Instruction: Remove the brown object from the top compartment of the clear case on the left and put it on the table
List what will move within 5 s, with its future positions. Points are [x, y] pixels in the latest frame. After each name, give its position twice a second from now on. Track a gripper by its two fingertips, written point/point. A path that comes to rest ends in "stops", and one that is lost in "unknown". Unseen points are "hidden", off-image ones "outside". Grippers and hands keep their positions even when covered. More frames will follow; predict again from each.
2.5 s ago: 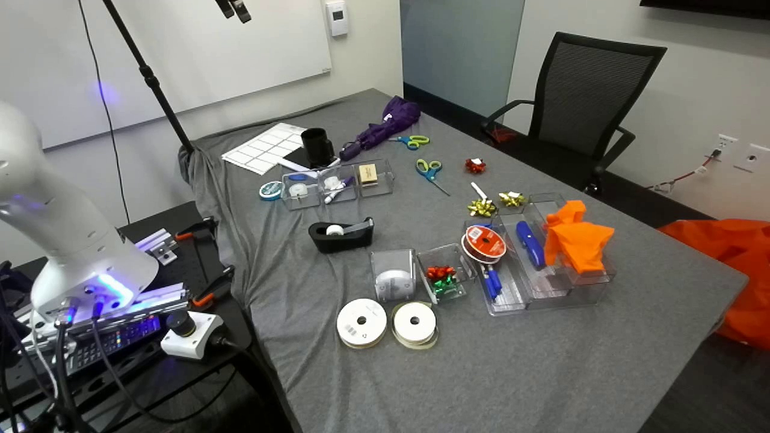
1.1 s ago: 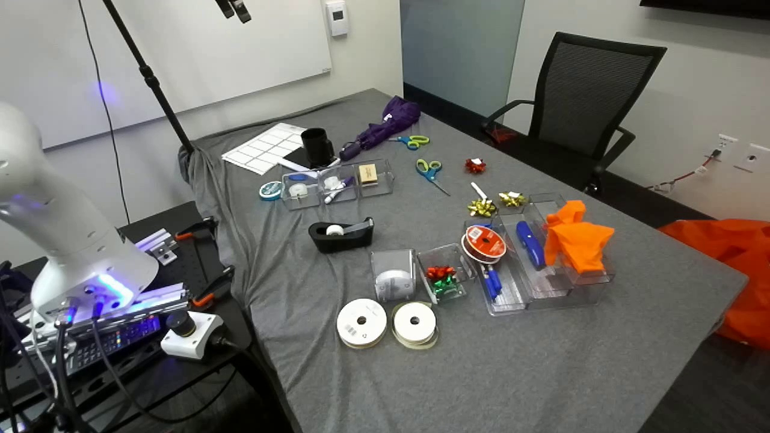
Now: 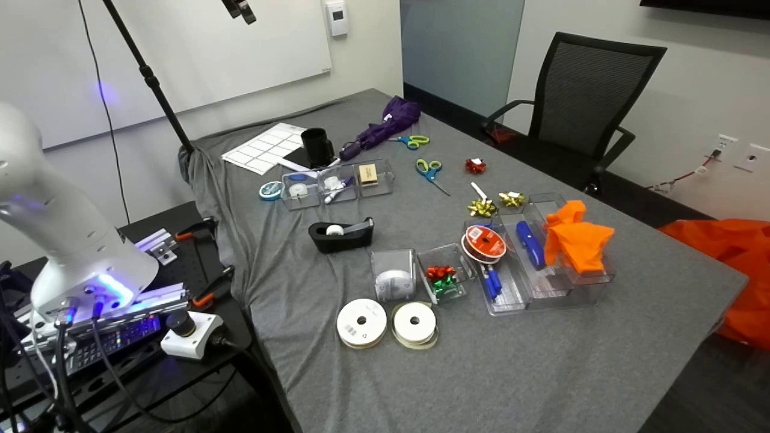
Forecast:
gripper: [252, 18]/[238, 14] [254, 20]/[239, 15] [257, 22]/[242, 19] [290, 33]/[268, 31] [326, 47]/[295, 51] [343, 43]/[306, 55] [342, 44]/[305, 55] [369, 71]/[332, 79] [387, 120]/[352, 125] [391, 138]/[359, 146] [391, 139]/[360, 147]

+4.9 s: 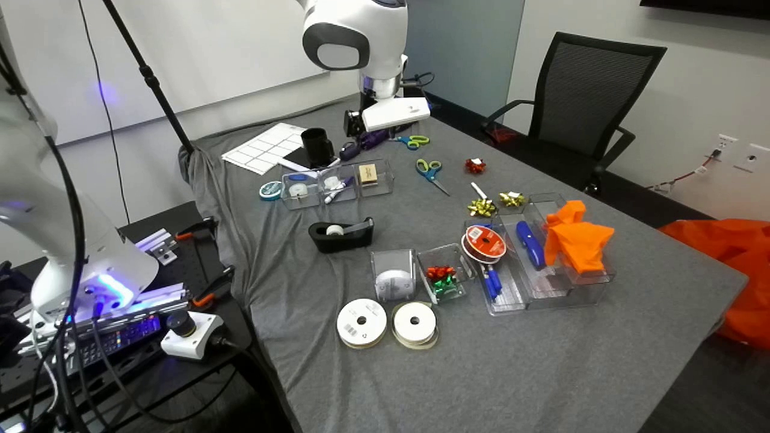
clear three-compartment case: [338, 184] [338, 184] [338, 184] [338, 184] [338, 184] [337, 184] [336, 184] [332, 184] [328, 184] [321, 184] [321, 184]
gripper: [391, 137]/[360, 145] [394, 155]/[364, 162] [390, 171]/[363, 176] [388, 172]/[362, 177] [381, 174]/[363, 177] [380, 176]/[364, 179] [380, 175]/[363, 179] [379, 173]/[357, 178] [372, 174]/[363, 177] [367, 176]/[366, 176] [356, 172]/[356, 172]

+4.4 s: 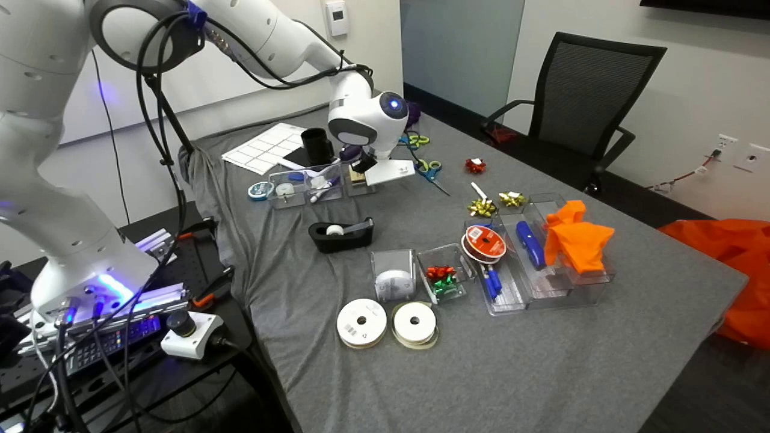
gripper: [367, 176]/[367, 176] [358, 174]/[358, 174] [357, 158]/[357, 158] [360, 155]/[358, 155] [378, 161]/[360, 163] [380, 155]/[350, 157] [375, 157]/[346, 159] [371, 156]/[343, 158] [371, 168]/[344, 170] [368, 172]/[344, 174] [363, 172]/[350, 173]

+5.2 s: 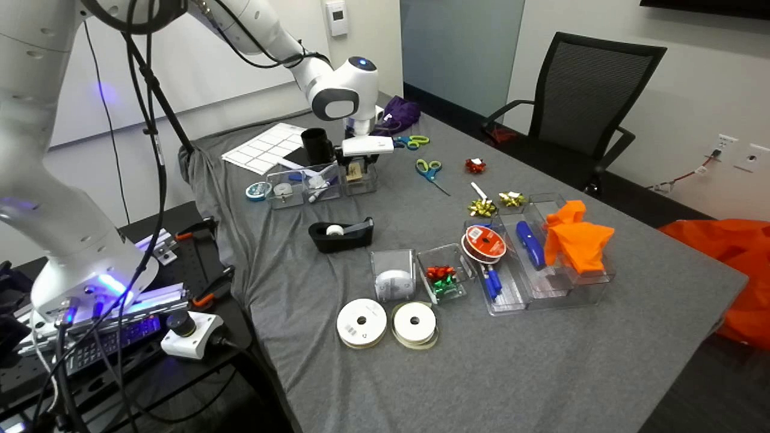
small brown block: [354, 171] [356, 171] [353, 168] [349, 166] [353, 152] [363, 129] [371, 117] [376, 121] [392, 130] [418, 161] [422, 188]
gripper: [365, 172]/[349, 174] [367, 173]/[347, 176] [366, 173]/[351, 175] [360, 173]/[344, 175] [352, 157]/[336, 160] [360, 129]/[343, 132] [387, 118]/[368, 120] [389, 127]/[369, 127] [402, 131]/[382, 132] [434, 167]/[415, 167] [434, 194]/[415, 192]

